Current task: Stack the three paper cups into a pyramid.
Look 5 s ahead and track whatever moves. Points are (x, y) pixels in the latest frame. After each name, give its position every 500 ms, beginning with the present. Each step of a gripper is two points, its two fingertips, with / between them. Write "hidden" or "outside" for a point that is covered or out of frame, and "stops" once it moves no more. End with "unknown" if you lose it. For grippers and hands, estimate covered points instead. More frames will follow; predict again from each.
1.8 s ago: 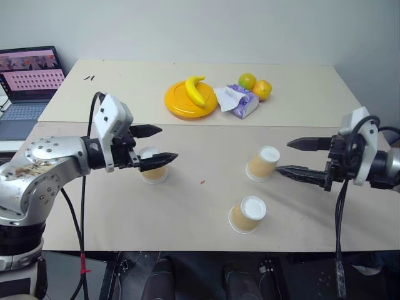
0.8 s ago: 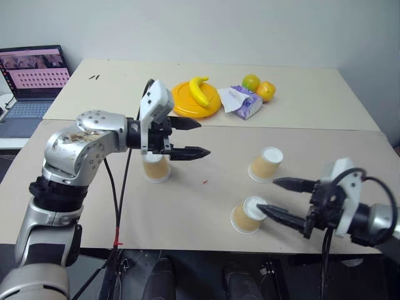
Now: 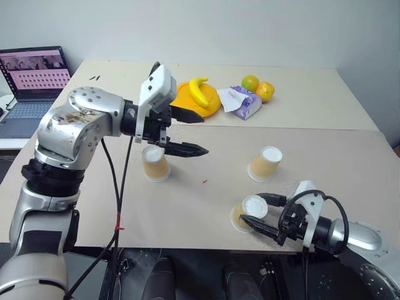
brown paper cup: (249, 214) (236, 179) (211, 179) (200, 180) stops
brown paper cup: (262, 164) (262, 164) (262, 164) hidden (262, 164) (262, 164) (262, 164) (260, 163) (241, 176) (229, 182) (224, 182)
left gripper: (205, 121)/(209, 152) (196, 122)/(201, 154) (174, 130)/(186, 162) (165, 136)/(180, 167) (172, 135)/(186, 165) (182, 131)/(192, 162) (180, 125)/(191, 155) (174, 122)/(187, 152) stops
right gripper: (254, 196)/(239, 216) (245, 161)/(229, 180) (216, 161)/(205, 181) (198, 158)/(190, 180) (248, 126)/(236, 147) (285, 134)/(270, 151) (270, 146)/(257, 162) (258, 144)/(249, 158) (234, 156)/(229, 174) (221, 164)/(217, 182) (216, 163)/(212, 182)

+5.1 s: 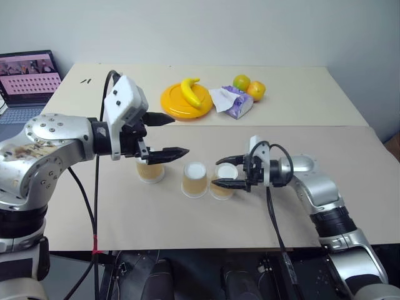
left gripper: (176, 121)/(190, 151) (175, 120)/(189, 150) (134, 140)/(151, 164) (124, 169)/(148, 184) (135, 157)/(159, 171) (147, 148)/(169, 159) (148, 117)/(170, 128) (148, 117)/(172, 129) (149, 128)/(173, 139) (151, 138)/(173, 148) (154, 144)/(171, 152)
right gripper: (216, 163)/(211, 181) (226, 143)/(220, 166) (259, 122)/(256, 149) (264, 141)/(267, 166) (274, 145)/(278, 173) (280, 142)/(281, 171) (282, 143)/(281, 171) (284, 142)/(282, 169) (282, 141)/(279, 168) stops

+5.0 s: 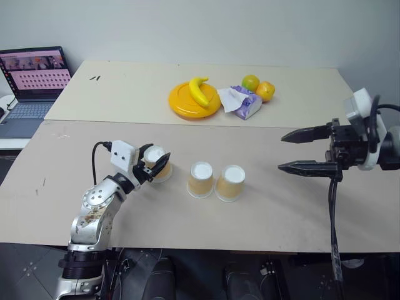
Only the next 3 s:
brown paper cup: (158, 164) (176, 117) (226, 141) (224, 150) (222, 158) (221, 161) (221, 161)
left gripper: (154, 144)/(171, 152) (174, 92)/(191, 108) (238, 114)/(248, 136) (236, 123)/(246, 146) (234, 132)/(244, 156) (215, 138)/(227, 160) (171, 143)/(185, 162)
right gripper: (281, 139)/(277, 166) (283, 148)/(279, 176) (284, 167)/(280, 195) (285, 164)/(279, 191) (285, 160)/(277, 188) (286, 160)/(278, 188) (286, 163)/(282, 191)

